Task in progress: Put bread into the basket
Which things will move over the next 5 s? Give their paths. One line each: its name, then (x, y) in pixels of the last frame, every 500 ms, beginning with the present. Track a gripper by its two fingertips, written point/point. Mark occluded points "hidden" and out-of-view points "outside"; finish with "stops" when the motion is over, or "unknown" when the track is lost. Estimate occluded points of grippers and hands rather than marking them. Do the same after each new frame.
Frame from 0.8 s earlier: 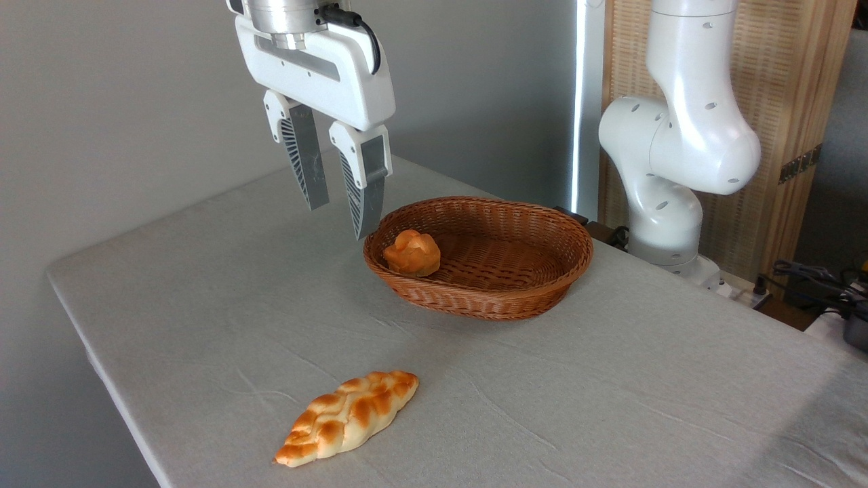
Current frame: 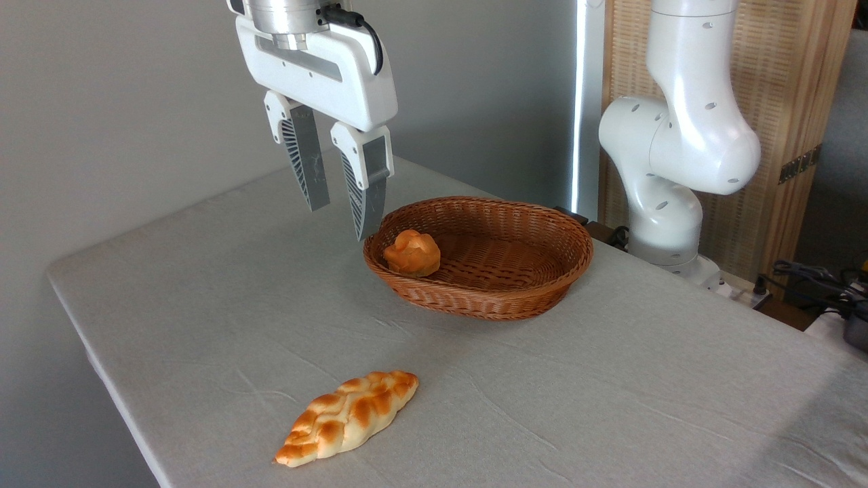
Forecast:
long braided bread: (347, 418) (347, 418) (347, 418) (347, 418) (346, 418) (344, 418) (343, 418) (414, 334) (485, 251) (484, 243) (490, 259)
robot gripper: (320, 207)/(366, 239) (306, 271)/(354, 304) (334, 361)/(380, 396) (338, 385)/(382, 420) (337, 392)/(374, 421) (337, 399)/(365, 421) (336, 405)/(357, 422) (405, 327)/(423, 340) (474, 249)/(489, 258) (475, 243)/(490, 251) (439, 222)/(469, 247)

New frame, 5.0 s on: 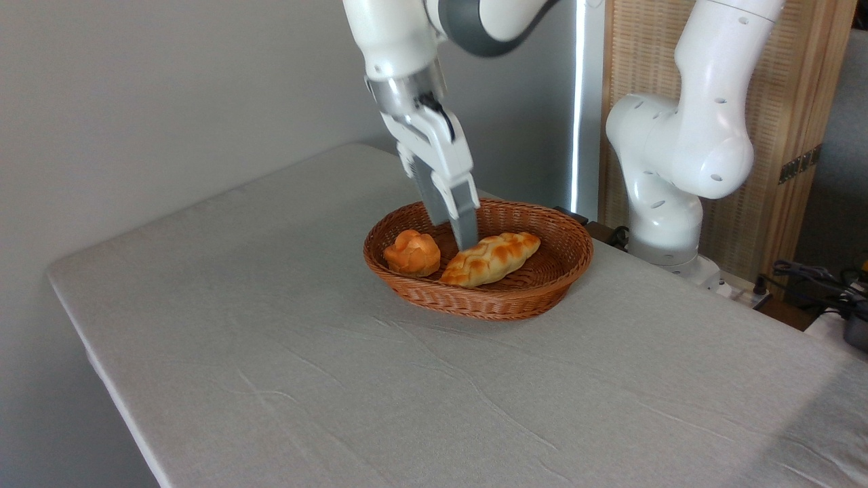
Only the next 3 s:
robot gripper: (439, 222)/(469, 247) (313, 191)/(346, 222) (298, 201)/(336, 232) (312, 203)/(351, 235) (317, 207)/(362, 239) (321, 210)/(366, 243) (317, 206)/(359, 239)

